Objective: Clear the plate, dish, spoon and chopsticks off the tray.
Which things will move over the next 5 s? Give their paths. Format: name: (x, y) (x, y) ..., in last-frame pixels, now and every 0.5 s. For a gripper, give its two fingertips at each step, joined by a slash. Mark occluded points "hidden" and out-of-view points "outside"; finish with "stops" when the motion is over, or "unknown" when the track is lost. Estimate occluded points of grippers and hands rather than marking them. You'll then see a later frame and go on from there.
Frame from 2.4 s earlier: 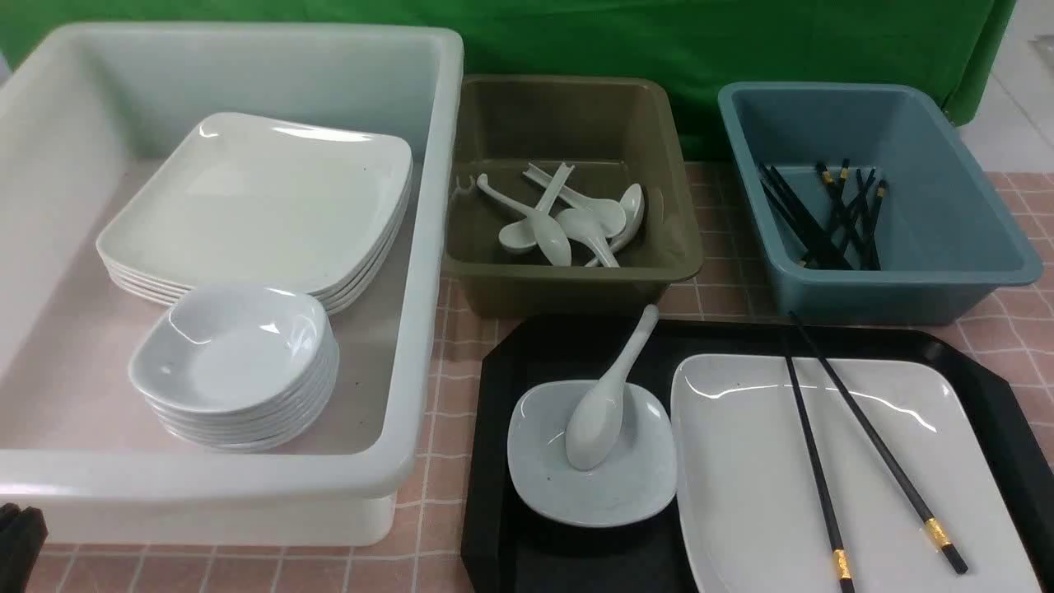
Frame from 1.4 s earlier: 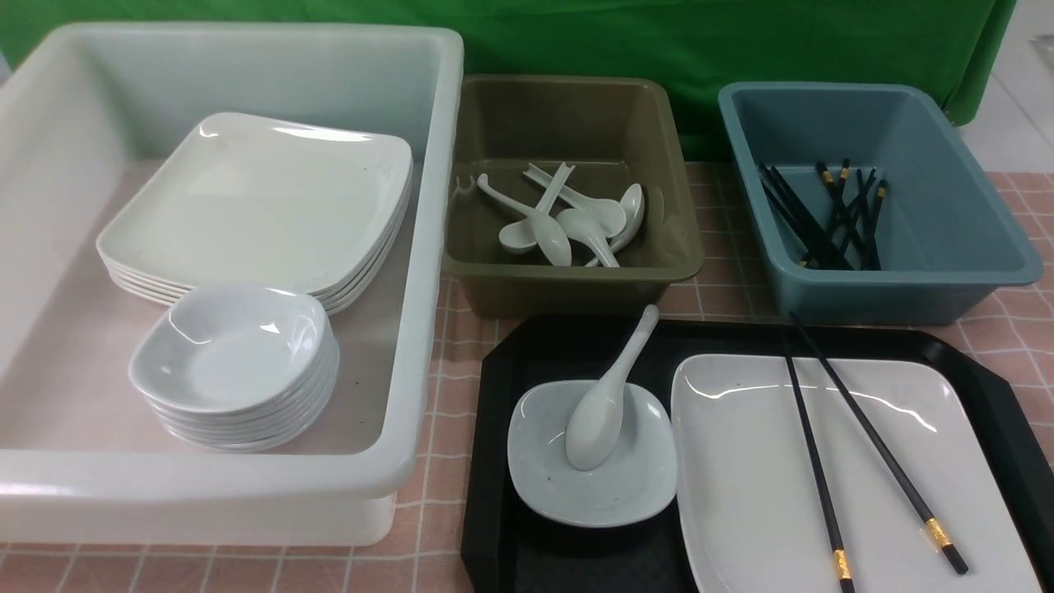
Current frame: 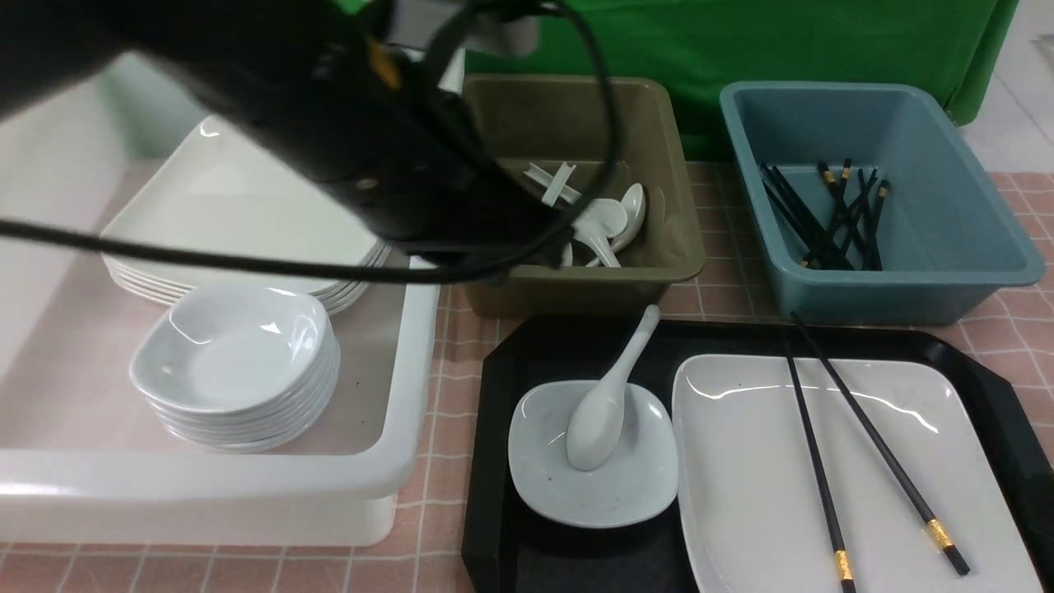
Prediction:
white ceramic spoon: (604, 400) (604, 400) (604, 398) (597, 381) (633, 392) (695, 337) (601, 173) (562, 206) (558, 224) stops
robot's left gripper: (498, 256)/(498, 256) (613, 300)/(653, 322) (610, 352)/(660, 378) (621, 365)/(631, 370) (657, 370)/(668, 374) (730, 366)/(742, 369) (619, 71)/(631, 73) (532, 130)/(581, 135) (493, 126)/(494, 127) (532, 438)/(532, 438) (530, 443)/(531, 443)
robot's right gripper: (1046, 494)/(1050, 492) (1029, 479)/(1035, 477) (1024, 469)/(1036, 465) (1020, 462)/(1036, 457) (1016, 448)/(1035, 442) (1012, 429)/(1033, 424) (1008, 369)/(1029, 364) outside (927, 394)/(968, 386) (812, 424)/(890, 409) (802, 426)/(867, 413)

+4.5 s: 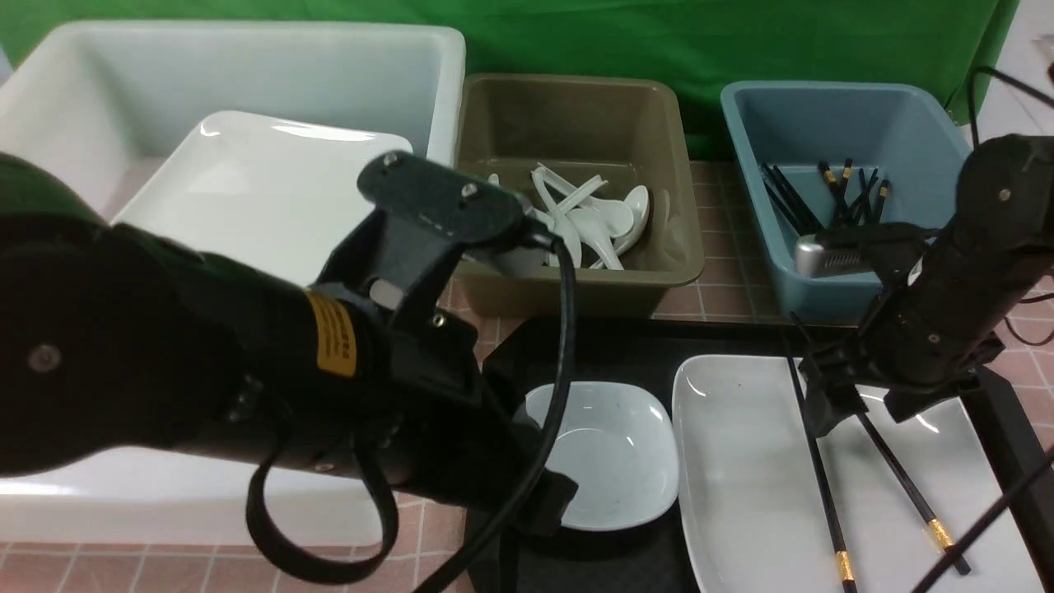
black chopstick with gold band: (819, 471) (828, 471) (865, 473) (891, 277) (883, 190) (859, 169) (832, 216) stops
black chopstick with gold band: (879, 445) (879, 445) (871, 471) (894, 273) (886, 189) (888, 171) (898, 219) stops
small white dish: (591, 453) (591, 453) (591, 453) (591, 453) (591, 453) (591, 453) (591, 453) (591, 453) (591, 453) (599, 460) (610, 430)
robot's left gripper: (532, 438)/(532, 438) (530, 443)/(531, 443) (534, 432)/(535, 433) (672, 181)/(673, 182) (771, 147)/(772, 148) (698, 226)/(699, 226) (591, 317)/(592, 318) (547, 349)/(588, 394) (546, 364)/(589, 415) (553, 408)/(570, 427) (577, 369)/(580, 371)
robot's right gripper: (812, 424)/(890, 409) (802, 426)/(867, 413) (838, 458)/(856, 455) (861, 247)/(881, 245) (893, 64)/(912, 64) (859, 127)/(910, 128) (1030, 142)/(1034, 141) (1021, 423)/(1025, 421) (1009, 422)/(1012, 420) (1004, 414)/(1007, 412) (994, 401)/(997, 399)

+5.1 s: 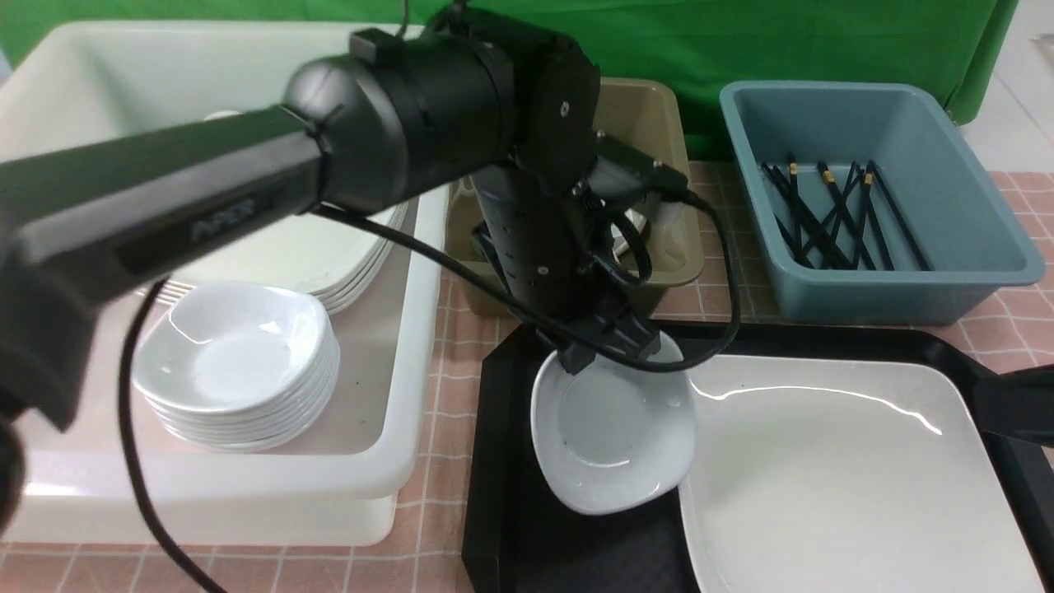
small white dish: (613, 422) (523, 273) (255, 304) (224, 323) (231, 341) (231, 341) hidden hidden (231, 341) stops
large white square plate: (848, 486) (848, 486) (848, 486) (848, 486) (848, 486) (848, 486) (848, 486) (846, 481) (817, 460) (718, 291) (571, 202)
robot's left gripper: (580, 354)/(582, 356) (407, 143)/(411, 144) (134, 268)/(137, 267) (80, 292)/(134, 284) (466, 178)/(468, 179) (674, 334)/(714, 349) (684, 372)/(742, 389) (711, 381)/(732, 387) (713, 294)/(717, 296) (675, 145)/(678, 146) outside
robot's right gripper: (993, 400)/(997, 399) (931, 255)/(933, 252) (621, 360)/(623, 356) (635, 331)/(637, 327) (1003, 304)/(1008, 300) outside outside outside outside outside (928, 149)/(932, 145)

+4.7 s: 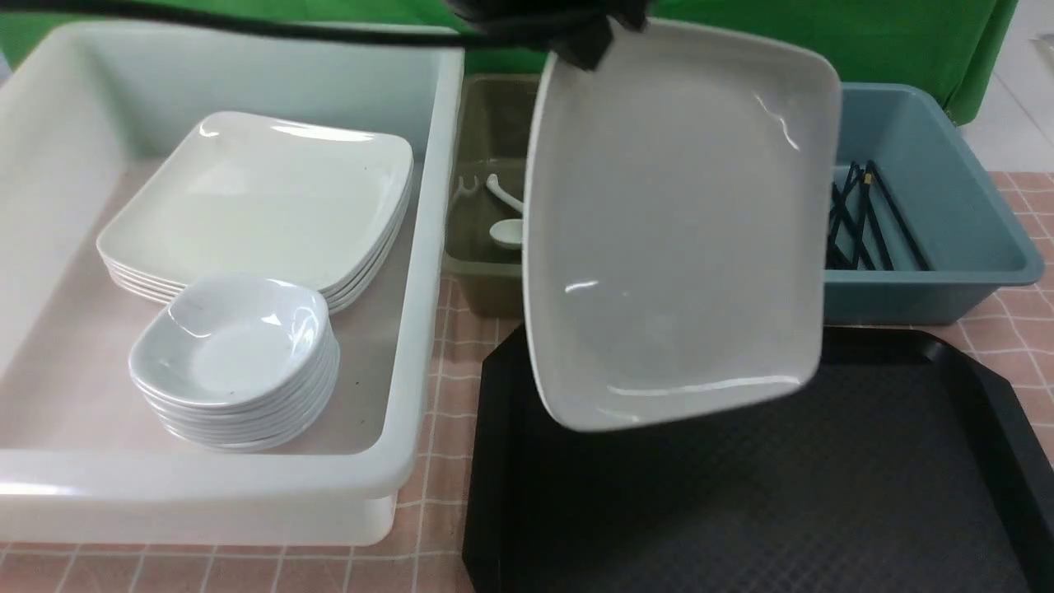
large white square plate: (679, 224) (500, 187) (321, 149) (222, 140) (242, 173) (259, 199) stops
robot's left gripper: (578, 26)/(581, 26) outside outside (70, 111)/(73, 108) (77, 178)/(115, 155) (37, 79)/(92, 54) outside outside outside outside outside
robot's right gripper: outside (767, 93)/(772, 89) (589, 81)/(593, 77) (599, 104)/(603, 100) (599, 106)/(604, 102) (606, 111)/(610, 107) outside outside outside outside outside

